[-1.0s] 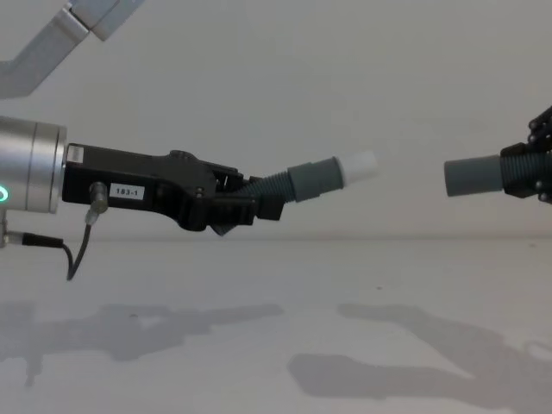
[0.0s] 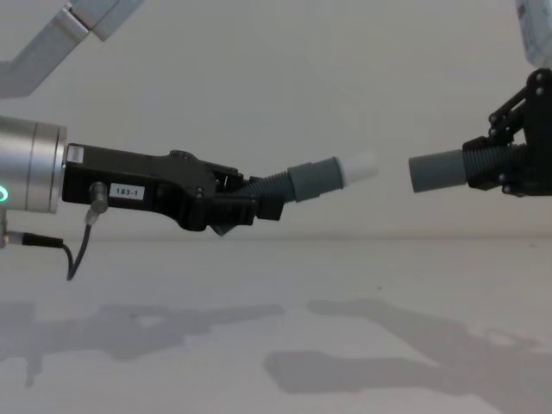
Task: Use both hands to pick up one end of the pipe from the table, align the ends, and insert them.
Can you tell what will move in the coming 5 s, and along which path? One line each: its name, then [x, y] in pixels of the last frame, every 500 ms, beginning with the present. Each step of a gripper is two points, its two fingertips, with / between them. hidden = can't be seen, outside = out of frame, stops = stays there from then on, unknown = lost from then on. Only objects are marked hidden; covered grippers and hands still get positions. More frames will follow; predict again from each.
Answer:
grey hose with socket end: [469, 166] [457, 162] [445, 159] [439, 157] [437, 152] [436, 147] [433, 146] [434, 151] [428, 147] [423, 148] [419, 150]
robot's right gripper: [473, 179]/[468, 155] [463, 176]/[457, 152] [449, 172]/[444, 149] [444, 171]/[438, 147] [444, 164]/[438, 140] [442, 160]/[436, 136] [439, 159]/[432, 134] [440, 165]/[434, 141] [434, 160]/[428, 136] [430, 163]/[423, 139] [425, 164]/[418, 140]

